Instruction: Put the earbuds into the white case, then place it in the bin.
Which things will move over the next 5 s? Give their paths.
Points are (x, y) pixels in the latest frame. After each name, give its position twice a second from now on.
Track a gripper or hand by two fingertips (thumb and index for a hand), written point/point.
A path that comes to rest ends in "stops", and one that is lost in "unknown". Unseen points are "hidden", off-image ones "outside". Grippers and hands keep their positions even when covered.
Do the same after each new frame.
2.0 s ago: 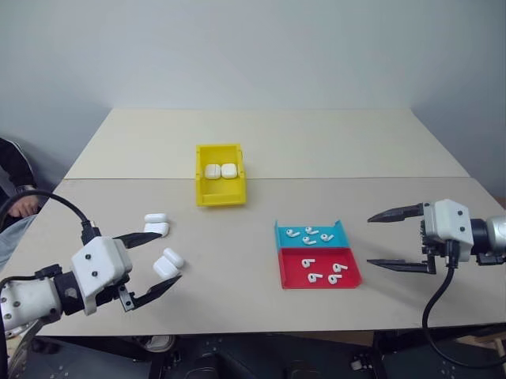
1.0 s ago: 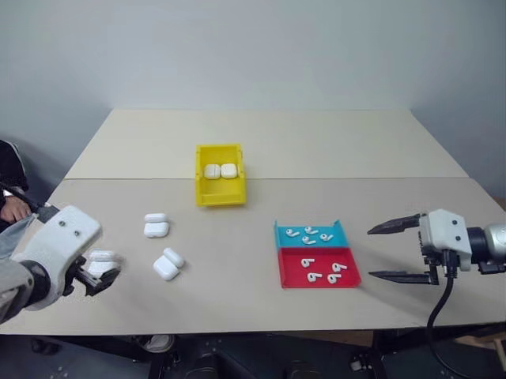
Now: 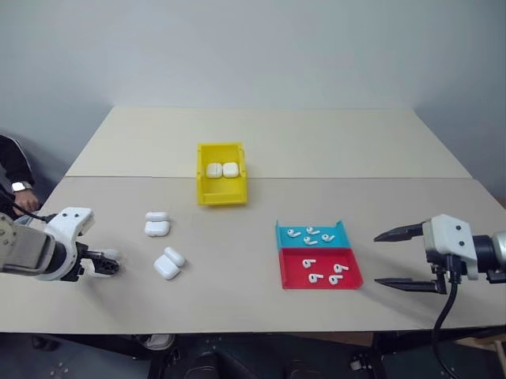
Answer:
white earbud charging case: (104, 264) (105, 263) (106, 263) (108, 263) (138, 206) (224, 201) (239, 242) (240, 244) stops
left gripper: (100, 254)/(119, 268) (103, 254)/(122, 268) (106, 254)/(122, 266) (109, 253)/(123, 265) (130, 200)/(155, 220) (217, 189)/(240, 215) (240, 225)/(253, 257) (242, 227)/(255, 260) stops
right gripper: (374, 240)/(375, 280) (374, 239)/(374, 280) (374, 237)/(373, 278) (374, 235)/(372, 276) (372, 220)/(376, 261) (348, 242)/(363, 283) (334, 258)/(344, 284) (332, 263)/(340, 284) (330, 267)/(336, 284) (330, 270)/(336, 286) (332, 275)/(335, 284)

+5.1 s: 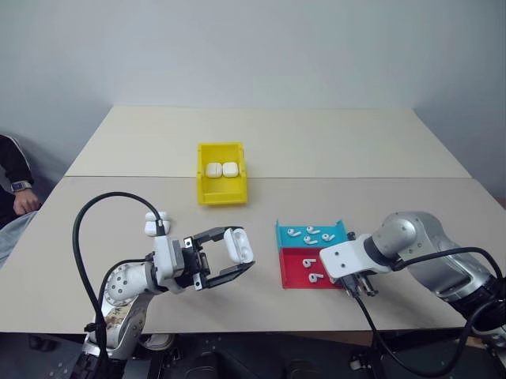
white earbud charging case: (239, 246) (245, 244) (253, 243) (260, 242) (261, 243) (262, 245) (259, 247) (245, 252) (244, 258) (241, 262) (240, 260)
white earbud: (335, 279) (319, 261) (298, 239) (277, 216) (270, 226) (267, 231) (262, 236) (247, 242) (244, 248) (242, 252) (240, 250)
left gripper: (241, 228)/(255, 261) (248, 227)/(261, 262) (257, 225)/(269, 262) (266, 223)/(277, 263) (267, 225)/(278, 265) (268, 226)/(278, 267) (264, 228)/(275, 268) (249, 235)/(259, 269) (247, 241)/(257, 274) (244, 245)/(256, 277) (242, 244)/(254, 276)
right gripper: (332, 276)/(335, 283) (314, 257)/(317, 267) (292, 233)/(295, 246) (270, 208)/(272, 226) (264, 215)/(266, 235) (261, 218)/(264, 241) (269, 217)/(273, 243) (311, 209)/(315, 230) (323, 221)/(330, 237) (324, 227)/(329, 242) (324, 231)/(330, 244)
human hand: (15, 208)/(21, 215) (22, 206)/(28, 212) (30, 203)/(36, 208) (39, 200)/(45, 205) (42, 198)/(48, 203) (43, 197)/(49, 201) (44, 196)/(49, 201) (42, 196)/(48, 201) (44, 194)/(50, 199) (38, 191)/(47, 195) (5, 193)/(13, 197)

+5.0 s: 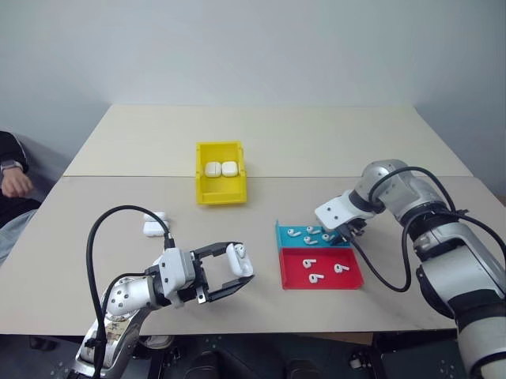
white earbud charging case: (240, 260) (238, 260) (239, 258) (269, 229) (282, 225) (282, 224) (278, 224) (279, 224) (284, 224) (296, 225) (291, 217)
white earbud: (240, 250) (239, 250) (240, 249) (270, 219) (283, 215) (283, 215) (280, 215) (280, 215) (280, 215) hidden hidden
white earbud: (328, 238) (328, 238) (319, 227) (324, 180) (304, 204) (294, 218) (289, 226) (287, 228) (290, 231) (303, 231) hidden
left gripper: (242, 244)/(254, 276) (240, 244)/(253, 276) (241, 242)/(254, 274) (270, 212)/(284, 247) (283, 208)/(297, 243) (283, 208)/(298, 243) (281, 209)/(294, 243) (281, 209)/(294, 242) (284, 209)/(298, 241) (293, 208)/(310, 239) (287, 201)/(303, 232)
right gripper: (324, 231)/(330, 244) (327, 234)/(330, 241) (318, 222)/(322, 231) (320, 175)/(318, 189) (301, 199)/(297, 214) (291, 213)/(287, 227) (287, 221)/(283, 235) (296, 215)/(293, 234) (296, 211)/(294, 229) (272, 217)/(272, 220) (288, 217)/(288, 219)
human hand: (5, 193)/(13, 197) (1, 222)/(9, 223) (0, 213)/(6, 223) (8, 210)/(17, 220) (7, 209)/(21, 213) (6, 209)/(18, 213) (2, 208)/(11, 213) (3, 208)/(11, 213) (3, 207)/(12, 213) (3, 207)/(12, 211) (6, 205)/(16, 210)

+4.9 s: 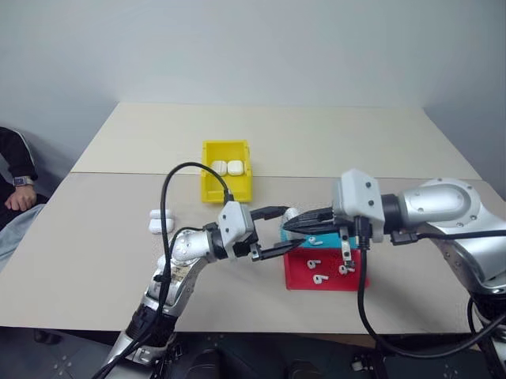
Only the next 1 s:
white earbud charging case: (293, 224) (283, 186) hidden
left gripper: (290, 208)/(305, 240) (276, 174)/(294, 200) (222, 160)/(241, 167)
right gripper: (283, 225)/(283, 227) (309, 183)/(309, 186) (315, 192)/(315, 194)
human hand: (6, 205)/(15, 210) (9, 203)/(18, 208) (36, 198)/(42, 203)

